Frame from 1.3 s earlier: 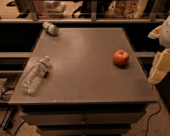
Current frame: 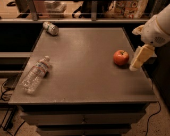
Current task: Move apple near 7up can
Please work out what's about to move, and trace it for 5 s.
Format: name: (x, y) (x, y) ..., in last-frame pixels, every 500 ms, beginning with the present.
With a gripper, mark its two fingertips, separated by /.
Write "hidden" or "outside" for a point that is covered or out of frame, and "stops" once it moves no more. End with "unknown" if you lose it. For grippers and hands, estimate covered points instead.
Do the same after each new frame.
red apple: (121, 58) (121, 58) (121, 58) (121, 59) (120, 55) (117, 50) (112, 50) (107, 50) (96, 46) (83, 40) (79, 38)
white robot gripper with yellow fingers: (132, 69)/(133, 32) (126, 69)/(127, 37) (121, 72)/(123, 42) (119, 69)/(120, 49) (118, 63)/(117, 48) (115, 58)/(115, 43) (110, 58)/(110, 43) (104, 58)/(104, 43) (93, 54)/(94, 40) (81, 47)/(82, 34) (76, 45)/(77, 32)

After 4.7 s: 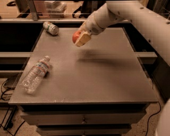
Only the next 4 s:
red apple: (79, 38) (78, 39) (76, 37) (72, 34) (69, 31) (65, 31) (62, 32) (60, 32) (58, 32)
white robot gripper with yellow fingers: (77, 45)/(78, 31) (76, 46)/(77, 32) (73, 44)/(74, 31) (70, 41)/(71, 28) (66, 38)/(68, 25) (63, 38)/(64, 26) (60, 38)/(61, 26) (58, 39)/(60, 25) (57, 42)/(61, 21)

